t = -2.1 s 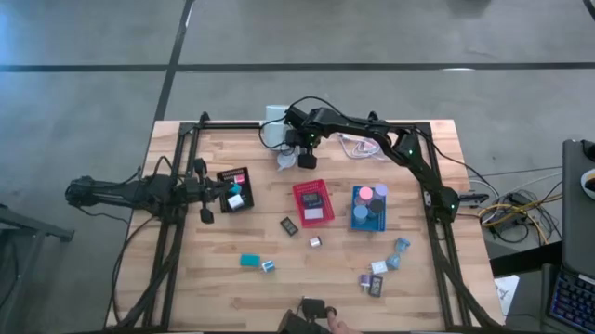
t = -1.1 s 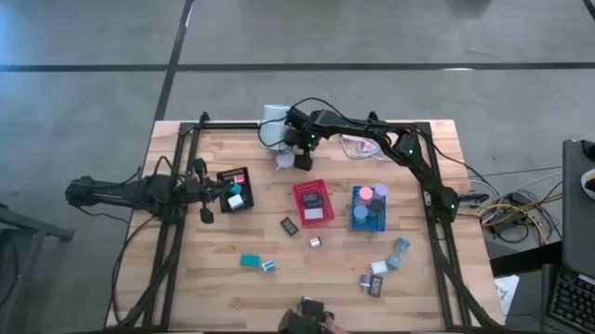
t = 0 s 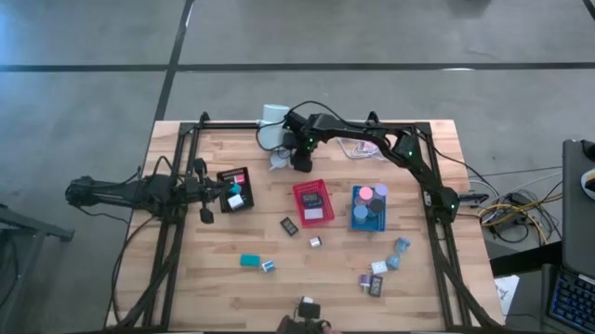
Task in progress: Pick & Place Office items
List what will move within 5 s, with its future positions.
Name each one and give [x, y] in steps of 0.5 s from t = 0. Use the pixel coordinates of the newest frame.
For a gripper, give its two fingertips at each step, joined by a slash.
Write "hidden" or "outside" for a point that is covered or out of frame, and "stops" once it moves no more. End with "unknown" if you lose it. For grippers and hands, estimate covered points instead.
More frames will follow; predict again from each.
robot's left gripper: [233, 185]/[233, 185] [234, 186]/[234, 186] [234, 186]/[234, 186] [234, 185]/[234, 185] [235, 186]/[235, 186] [241, 186]/[241, 186] [259, 178]/[259, 178] [295, 161]/[295, 161] [296, 161]/[296, 161] [293, 160]/[293, 160] [293, 169]/[293, 169]
robot's right gripper: [296, 158]/[297, 153] [296, 159]/[297, 154] [294, 159]/[294, 155] [291, 157]/[291, 157] [296, 154]/[296, 154] [320, 157]/[320, 157] [357, 171]/[357, 171] [358, 176]/[358, 176] stops

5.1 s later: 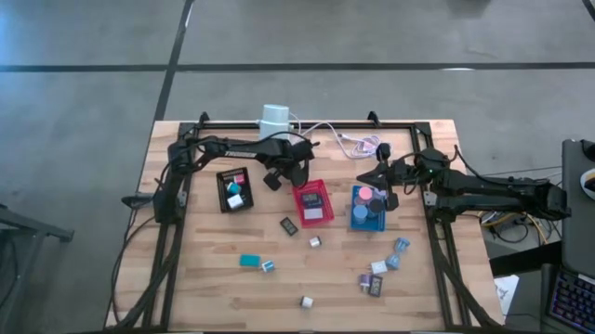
robot's left gripper: [292, 172]/[292, 172] [282, 184]/[282, 184] [277, 201]/[277, 201] [277, 204]/[276, 206] [285, 202]/[280, 208] [284, 188]/[273, 207] [287, 193]/[272, 209] [285, 199]/[270, 213] [281, 202]/[271, 212] [282, 199]/[278, 215] [273, 189]/[275, 206]

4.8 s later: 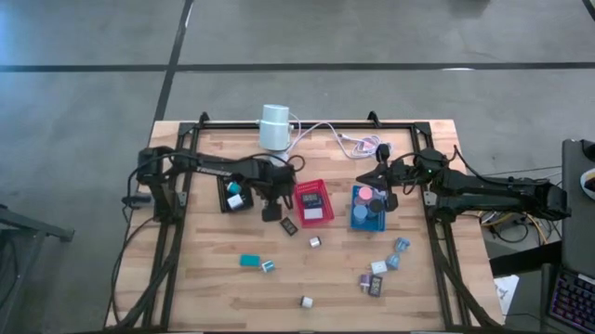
white digital timer: hidden hidden hidden hidden hidden [248, 178] [229, 179] [227, 182] [238, 174] [269, 160] [291, 174]
robot's left gripper: [277, 192]/[278, 209] [270, 192]/[272, 209] [270, 196]/[271, 212] [270, 204]/[270, 205] [277, 193]/[276, 195] [247, 176]/[247, 179] [235, 181]/[235, 183] [233, 185]/[233, 187] [230, 175]/[231, 177] [265, 158]/[266, 161] [310, 172]/[310, 174]

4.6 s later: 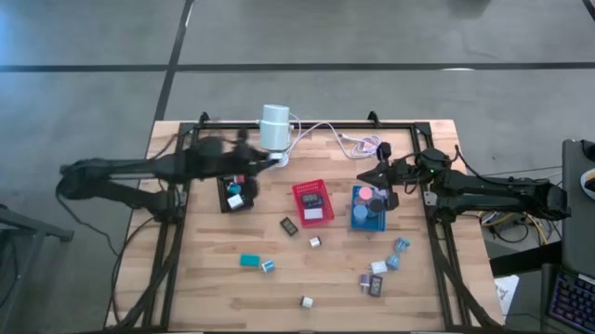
white digital timer: [275, 157] [295, 178] [315, 199] [318, 206] stops
robot's left gripper: [278, 158]/[279, 160] [313, 178]/[313, 180] [319, 202]/[319, 204] [318, 207]/[318, 210] [317, 204]/[317, 211] [289, 186]/[288, 196] [232, 188]/[232, 189] [225, 183]/[225, 183] [231, 188]/[231, 188] stops
robot's right gripper: [357, 176]/[357, 176] [357, 177]/[357, 177] [357, 177]/[357, 177] [357, 177]/[357, 177] [357, 177]/[357, 177] [357, 177]/[357, 177] [357, 177]/[357, 177] [356, 176]/[356, 176] [356, 176]/[356, 176] [353, 186]/[353, 186] [341, 204]/[341, 202]

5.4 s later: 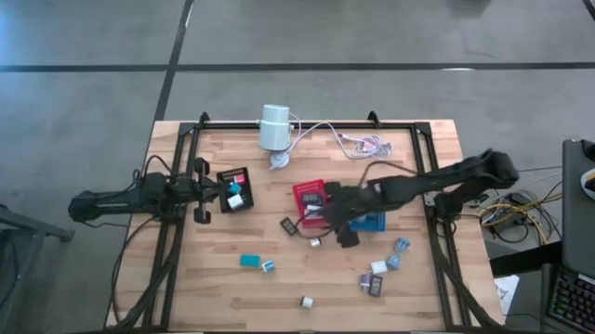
small white pencil sharpener: [315, 242] hidden hidden hidden hidden [318, 235] [352, 209] [371, 199] [383, 194] [386, 192] [377, 187]
robot's right gripper: [321, 229]/[317, 218] [314, 246]/[308, 233] [317, 253]/[311, 240] [318, 252]/[313, 242] [315, 251]/[311, 245] [314, 244]/[310, 236] [349, 212]/[347, 203] [370, 201]/[369, 192] [380, 200]/[379, 191] [380, 199]/[380, 190] [372, 196]/[372, 188]

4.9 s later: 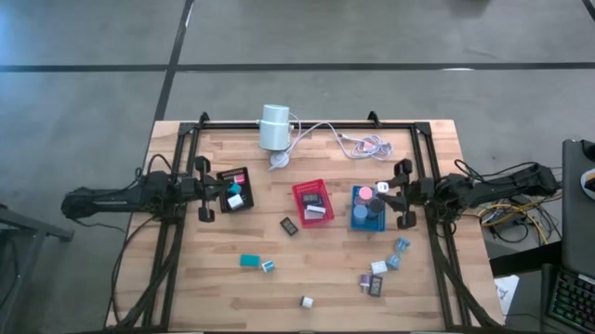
small white pencil sharpener: [382, 187] [357, 185] [342, 179] [332, 183] [322, 188] [312, 192] [312, 190] [312, 189] [289, 185] [260, 180] [237, 176]
robot's left gripper: [233, 184]/[234, 185] [259, 186]/[260, 195] [293, 189]/[294, 199] [312, 186]/[314, 196] [315, 186]/[317, 196] [316, 187]/[317, 197] [315, 188]/[316, 192] [314, 185]/[314, 190] [302, 175]/[304, 182] [259, 172]/[261, 183] [235, 174]/[238, 184]
robot's right gripper: [376, 193]/[376, 185] [352, 191]/[352, 183] [338, 187]/[337, 179] [327, 190]/[325, 182] [317, 195]/[314, 187] [309, 199]/[306, 191] [310, 199]/[307, 190] [310, 201]/[306, 189] [324, 202]/[318, 186] [346, 194]/[344, 183] [369, 191]/[369, 189]

